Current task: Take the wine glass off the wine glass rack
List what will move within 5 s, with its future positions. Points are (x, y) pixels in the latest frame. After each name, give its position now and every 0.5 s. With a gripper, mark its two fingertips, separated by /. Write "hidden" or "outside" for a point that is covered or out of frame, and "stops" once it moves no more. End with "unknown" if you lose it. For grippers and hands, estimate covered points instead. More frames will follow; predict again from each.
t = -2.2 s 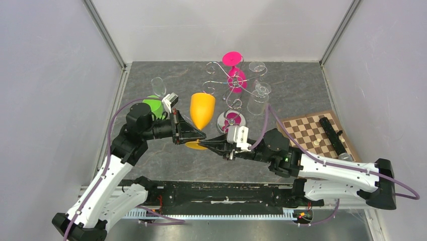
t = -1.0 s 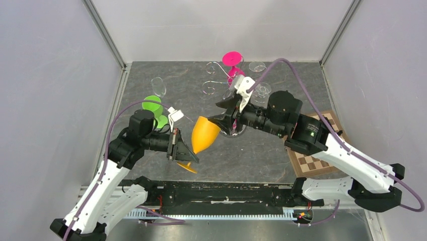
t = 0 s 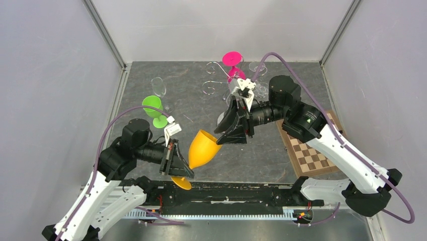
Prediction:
orange wine glass: (200, 153) (201, 153) (202, 152) (207, 151) (227, 147) (259, 138) (284, 125) (295, 106) (297, 91) (293, 86) (292, 85)
robot's left gripper: (194, 174)/(194, 174) (194, 174)/(194, 174) (196, 172)/(196, 172) (196, 166)/(199, 171) (195, 157)/(201, 163) (200, 157)/(205, 161) stops
robot's right gripper: (217, 141)/(215, 132) (216, 147)/(214, 142) (216, 149)/(216, 149) (218, 151)/(218, 151) (233, 150)/(233, 150) (258, 142)/(259, 142) (278, 129)/(278, 129) (291, 103)/(292, 103) (293, 84)/(293, 84) (289, 77)/(289, 77) (287, 80)/(287, 80)

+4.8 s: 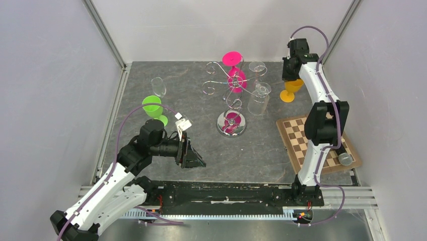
robot's right gripper: (287, 80)/(287, 80) (283, 79)/(288, 79) (283, 70)/(293, 71) (289, 52)/(302, 54) (282, 59)/(296, 61) (275, 75)/(286, 76) (267, 84)/(275, 87) (262, 84)/(268, 86) (263, 83)/(267, 85) (260, 86)/(263, 87) (260, 89)/(261, 89)

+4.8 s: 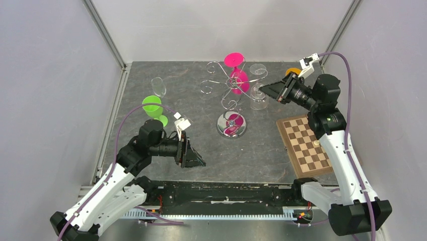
clear wine glass: (259, 97) (260, 97) (259, 99) (258, 100) (258, 102) (259, 104) (257, 106) (253, 105) (253, 101) (256, 96) (263, 95)
robot's right gripper: (260, 88)/(261, 89) (260, 89)/(261, 89) (260, 89)/(260, 90) (261, 90)/(261, 91) (262, 90)/(263, 91) (263, 94)/(263, 95) (263, 94)/(263, 95) (256, 95)/(257, 95) (256, 88)/(256, 88) (259, 83)/(260, 83) (269, 80)/(269, 81)

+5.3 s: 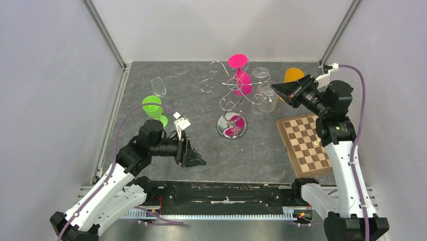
clear wine glass: (266, 97) (270, 110) (270, 122) (262, 135) (245, 142) (233, 142) (222, 141) (211, 141) (204, 140) (198, 139) (197, 137)
robot's left gripper: (201, 157)/(205, 162) (200, 157)/(205, 162) (199, 155)/(204, 160) (200, 150)/(205, 153) (201, 152)/(206, 152) (200, 154)/(205, 151) (202, 151)/(204, 147) (201, 152)/(202, 147) stops
robot's right gripper: (273, 86)/(273, 86) (274, 100)/(275, 100) (271, 116)/(272, 116) (261, 130)/(262, 130) (242, 140)/(243, 140) (230, 145)/(231, 144) (219, 152)/(219, 151) (209, 155)/(209, 154) (204, 158)/(204, 156) (198, 157)/(198, 156) (197, 155)/(198, 154)

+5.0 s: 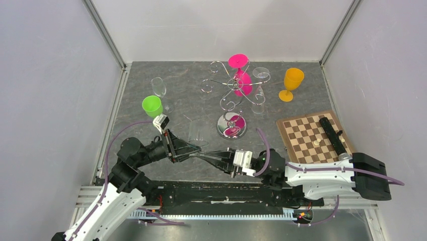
clear wine glass: (197, 137) (198, 137) (200, 138) (204, 145) (203, 158) (199, 172) (196, 179) (193, 184) (191, 186) (191, 188) (196, 186)
robot's left gripper: (201, 149)/(201, 148) (200, 148)/(200, 148) (202, 149)/(202, 149) (205, 157)/(205, 157) (201, 170)/(201, 170) (194, 183)/(194, 183) (189, 192)/(189, 192) (187, 195)/(187, 195) (186, 195)/(186, 195) (185, 197)/(185, 197) (190, 187)/(188, 195)
robot's right gripper: (197, 155)/(197, 154) (198, 155)/(198, 153) (204, 157)/(208, 144) (217, 152)/(223, 137) (228, 161)/(232, 145) (223, 179)/(222, 161) (216, 187)/(212, 170) (211, 193)/(206, 178) (204, 195)/(201, 186) (201, 192)/(201, 192) (205, 192)/(205, 191)

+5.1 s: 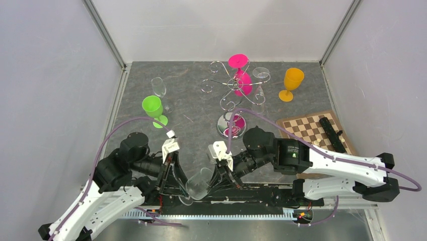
clear wine glass: (197, 186) (220, 171) (242, 152) (264, 134) (280, 120) (292, 109) (303, 101) (311, 96) (309, 98) stops
robot's left gripper: (191, 185)/(190, 193) (195, 176)/(196, 184) (197, 175)/(198, 182) (197, 176)/(198, 183) (197, 176)/(197, 184) (196, 173)/(197, 181) stops
robot's right gripper: (207, 191)/(207, 190) (230, 181)/(230, 181) (250, 160)/(250, 160) (260, 141)/(260, 141) (277, 124)/(278, 124) (293, 108)/(293, 108) (304, 95)/(304, 95) (308, 94)/(308, 94) (305, 97)/(306, 97) (305, 97)/(306, 97) (304, 93)/(310, 94)

